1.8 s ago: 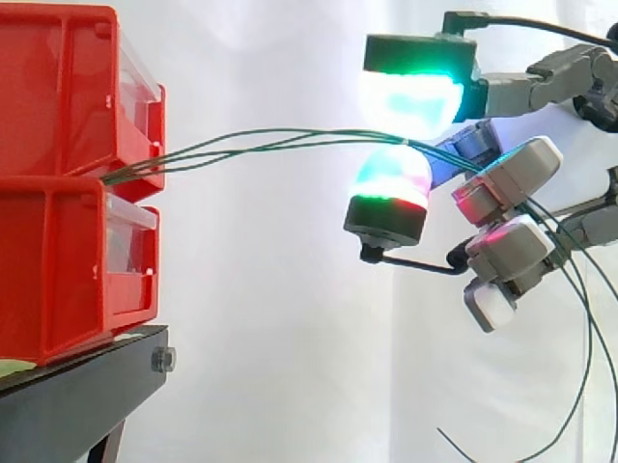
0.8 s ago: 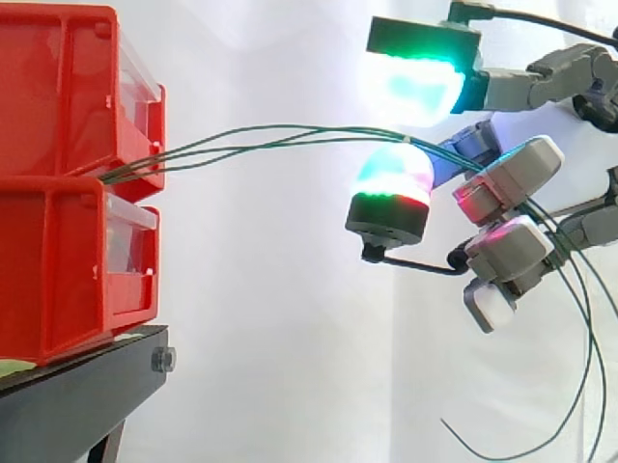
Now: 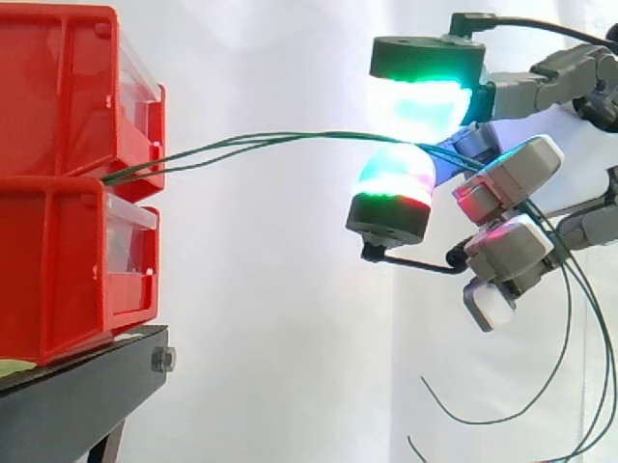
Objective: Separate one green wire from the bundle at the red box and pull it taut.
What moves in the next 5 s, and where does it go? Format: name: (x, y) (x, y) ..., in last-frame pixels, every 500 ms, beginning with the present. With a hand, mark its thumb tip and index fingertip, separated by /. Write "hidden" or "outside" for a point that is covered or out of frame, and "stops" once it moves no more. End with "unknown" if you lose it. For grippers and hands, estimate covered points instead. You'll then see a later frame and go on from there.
five-fingered robot hand: (413, 139)/(402, 149) (399, 126)/(402, 146) (412, 139)/(402, 149) (422, 140)/(401, 150) (391, 112)/(400, 150) (394, 130)/(401, 152) (395, 139)/(402, 154) (397, 123)/(401, 154) (409, 146)/(401, 155) (399, 151)/(401, 159) (402, 151)/(401, 161)

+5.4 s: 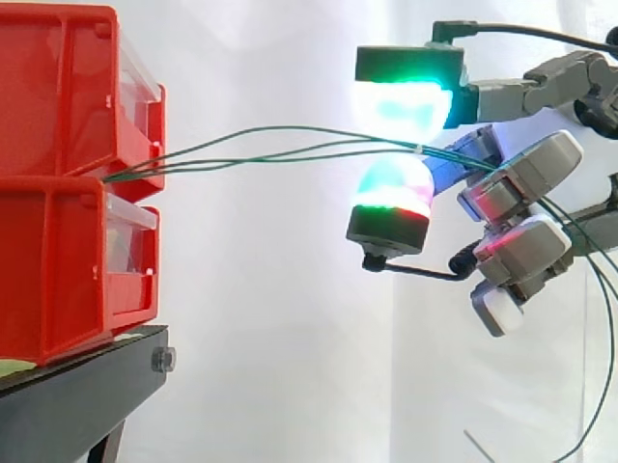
single green wire: (435, 151) (435, 155) (434, 154) (433, 147) (432, 141) (431, 135) (431, 130) (435, 135) (435, 156) (435, 140) (435, 125)
green wire bundle: (429, 151) (429, 155) (428, 154) (427, 147) (426, 140) (426, 135) (426, 130) (429, 135) (429, 155) (429, 140) (429, 125)
five-fingered robot hand: (398, 140)/(401, 159) (410, 146)/(400, 159) (418, 144)/(399, 160) (422, 129)/(398, 162) (423, 123)/(395, 156) (424, 123)/(392, 144) (423, 120)/(390, 139) (424, 117)/(398, 170) (464, 139)/(434, 206) (493, 135)/(463, 175) (522, 130)/(493, 144)

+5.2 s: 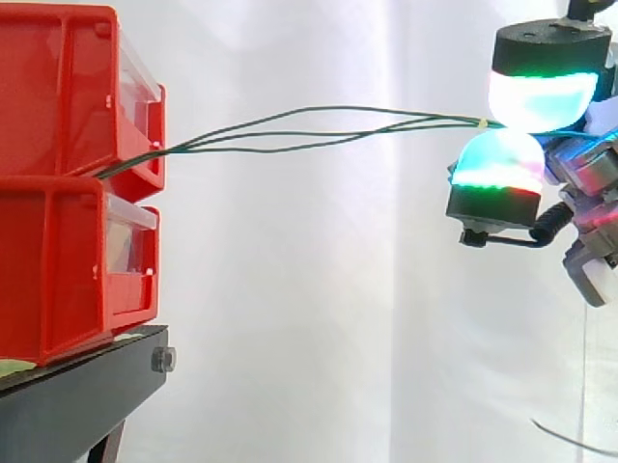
single green wire: (435, 119) (434, 95) (433, 79) (432, 75) (426, 78) (421, 96) stops
green wire bundle: (429, 119) (428, 95) (427, 79) (426, 75) (421, 78) (417, 96) stops
five-fingered robot hand: (534, 128)/(505, 132) (528, 93)/(499, 107) (520, 85)/(489, 91) (523, 72)/(483, 86) (481, 86)/(457, 89) (464, 106)/(441, 109) (453, 101)/(440, 108) (459, 104)/(441, 108) (462, 104)/(440, 107) (465, 104)/(438, 106) (475, 107)/(437, 105)

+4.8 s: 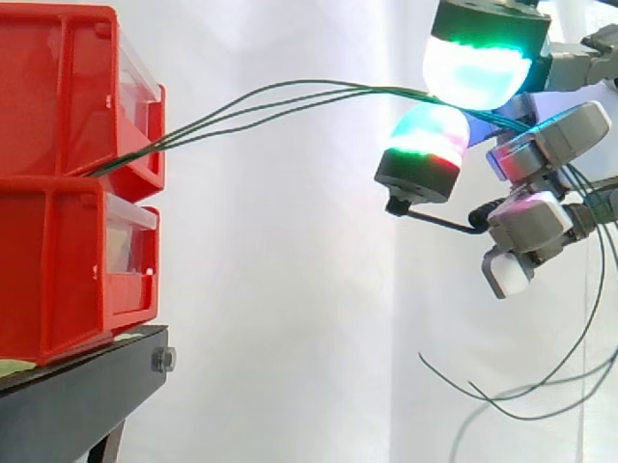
single green wire: (421, 95) (421, 102) (421, 94) (421, 88) (421, 86) (421, 85) (416, 127) (405, 226) (402, 273) (395, 269) (389, 235)
green wire bundle: (417, 95) (417, 103) (417, 94) (417, 87) (417, 85) (417, 83) (411, 122) (397, 208) (368, 248) (284, 286) (269, 282)
five-fingered robot hand: (466, 104)/(437, 105) (488, 111)/(437, 105) (475, 100)/(433, 100) (445, 83)/(431, 94) (446, 84)/(430, 92) (447, 86)/(430, 91) (458, 133)/(441, 136) (485, 239)/(469, 241) (515, 291)/(501, 292) (532, 274)/(519, 277) (547, 219)/(528, 221)

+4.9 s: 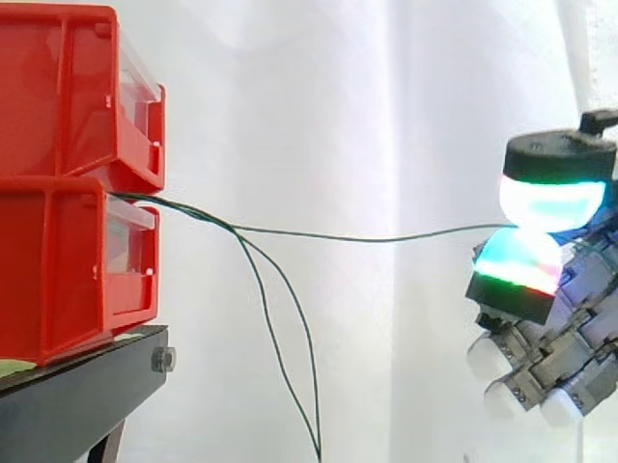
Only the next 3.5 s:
single green wire: (391, 240) (384, 203) (380, 158) stops
five-fingered robot hand: (543, 228)/(526, 231) (546, 177)/(524, 175) (527, 125)/(509, 122) (529, 123)/(511, 120) (530, 122)/(513, 120) (531, 121)/(513, 119) stops

